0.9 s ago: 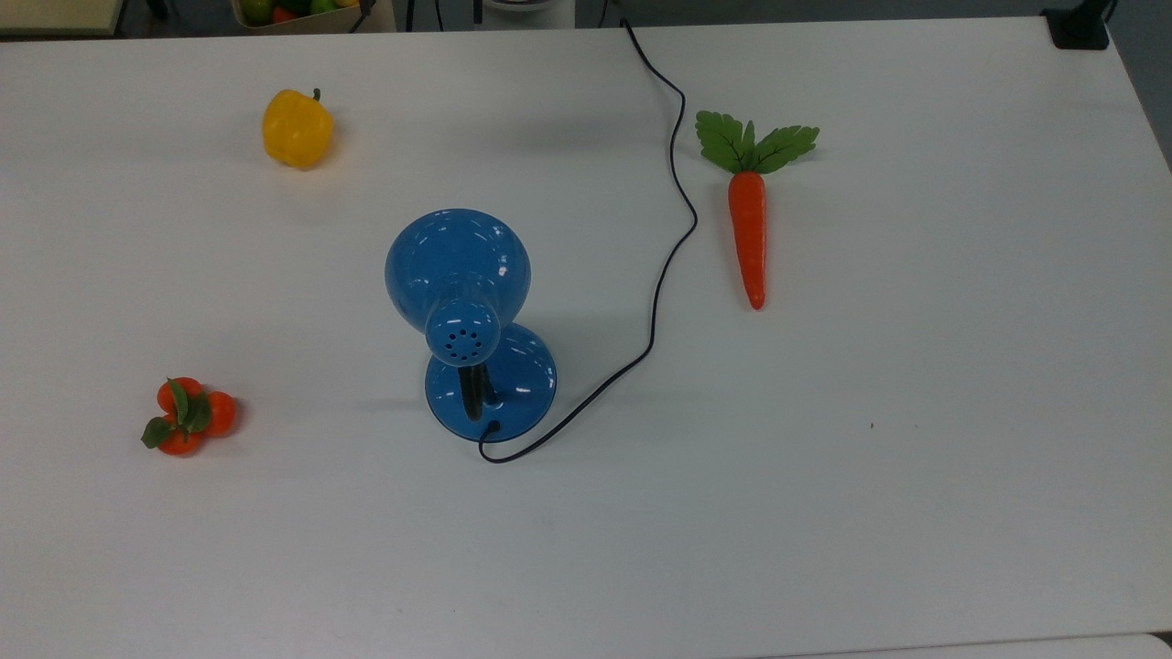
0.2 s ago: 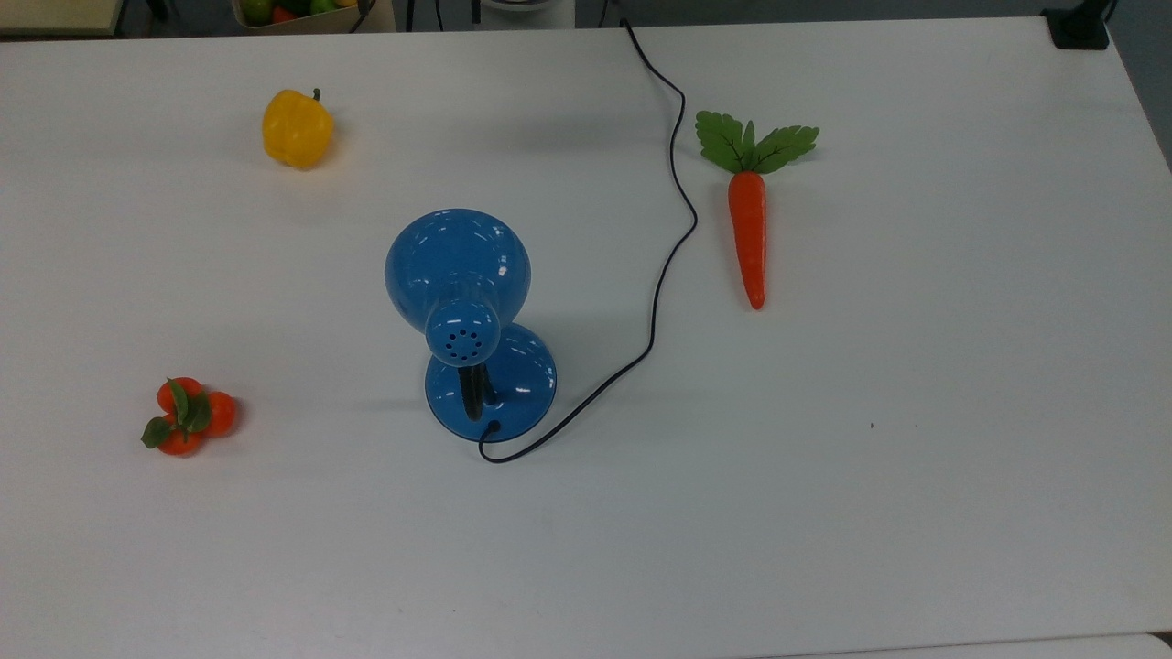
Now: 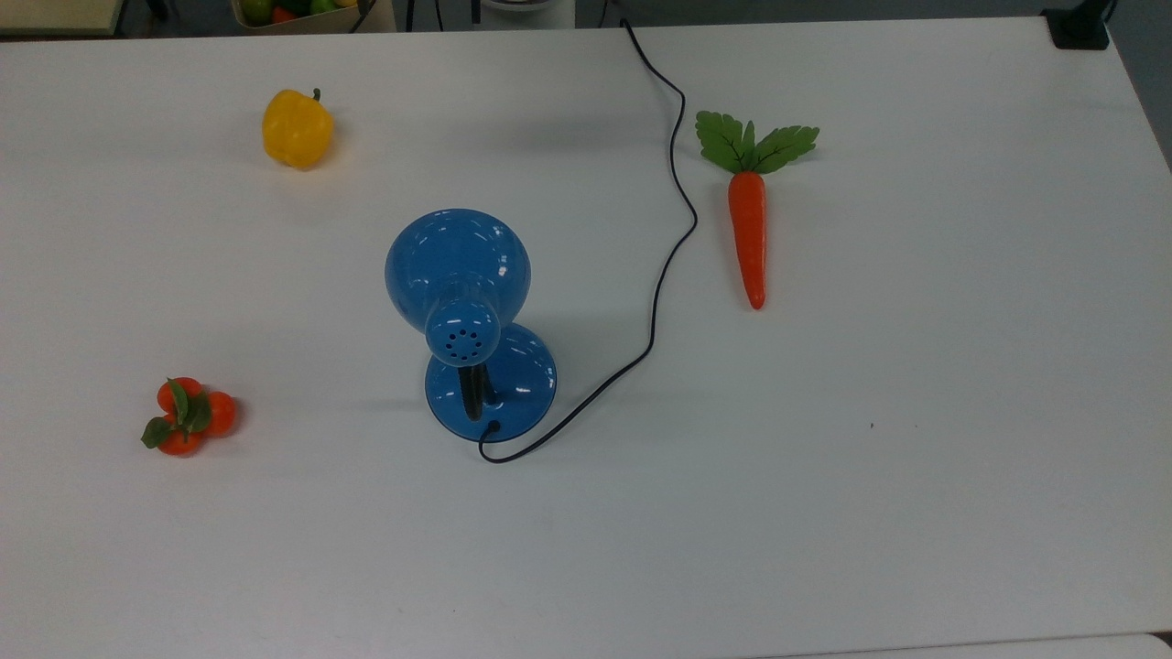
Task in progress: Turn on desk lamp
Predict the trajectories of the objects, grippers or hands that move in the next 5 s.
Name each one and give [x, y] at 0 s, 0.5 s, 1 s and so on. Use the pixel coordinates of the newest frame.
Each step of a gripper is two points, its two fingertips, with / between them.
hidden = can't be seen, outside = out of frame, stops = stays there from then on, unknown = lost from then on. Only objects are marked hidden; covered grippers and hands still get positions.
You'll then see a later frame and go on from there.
black two-finger robot gripper: [342, 4]/[478, 22] [345, 5]/[477, 22] [393, 25]/[450, 30] [420, 45]/[429, 45] [433, 117]/[443, 117] [449, 195]/[458, 195] [464, 268]/[473, 268] [478, 303]/[487, 303] [485, 325]/[495, 325] [489, 334]/[498, 334] [492, 338]/[502, 338]

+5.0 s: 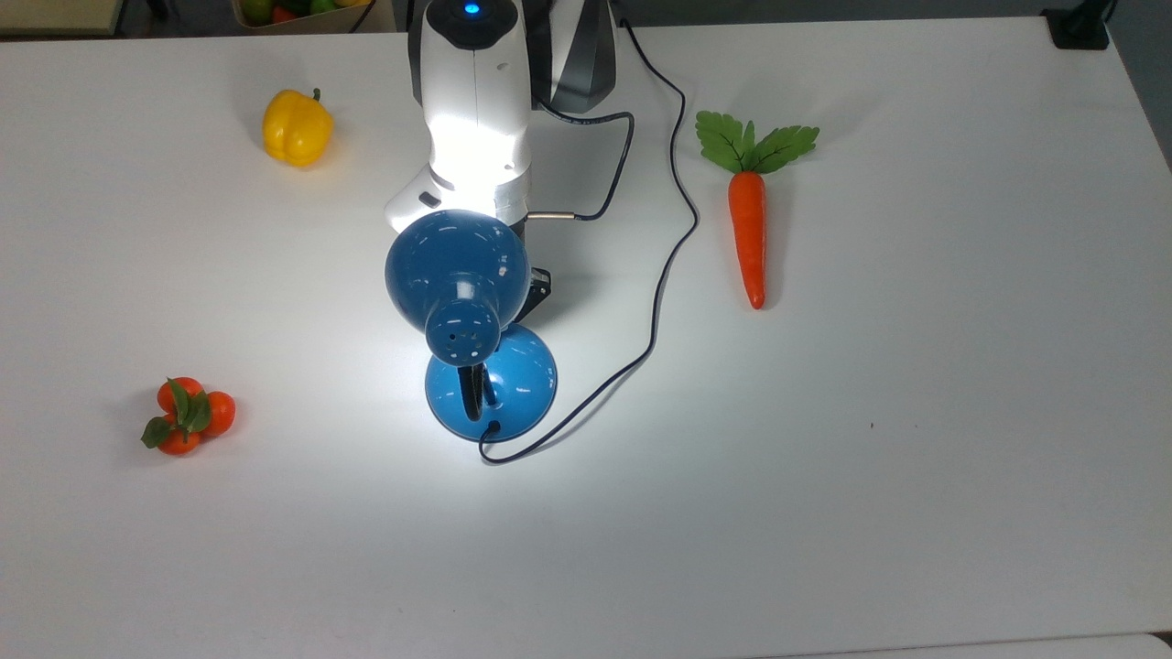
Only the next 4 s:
black two-finger robot gripper: [493, 339]/[502, 339] [492, 337]/[501, 337] [483, 305]/[493, 305] [464, 215]/[474, 215] [442, 105]/[451, 105] [410, 46]/[428, 47] [362, 20]/[458, 35] [347, 7]/[471, 18] [339, 0]/[478, 9]

